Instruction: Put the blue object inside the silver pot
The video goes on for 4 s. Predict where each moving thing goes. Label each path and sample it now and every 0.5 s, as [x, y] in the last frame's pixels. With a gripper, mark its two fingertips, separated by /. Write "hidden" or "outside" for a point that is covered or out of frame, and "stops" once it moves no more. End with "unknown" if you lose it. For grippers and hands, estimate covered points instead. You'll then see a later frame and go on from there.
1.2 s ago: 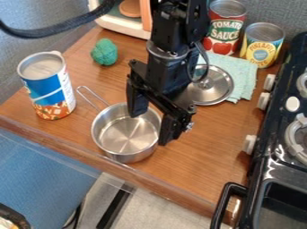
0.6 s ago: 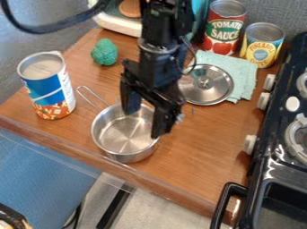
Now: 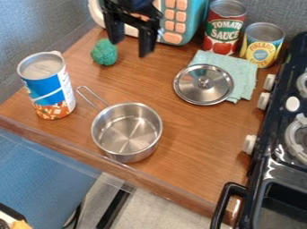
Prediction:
green toy broccoli: [105, 52] [105, 52] [105, 52] [105, 52] [103, 52] [107, 48] [141, 51] [172, 86] [152, 116]
black robot gripper: [117, 42]/[145, 55] [93, 32]/[120, 41] [83, 34]/[109, 41] [86, 44]/[112, 51] [90, 47]/[112, 53] [97, 44]/[115, 50] [130, 45]/[149, 54] [162, 77]/[181, 90] [142, 106]/[161, 122]

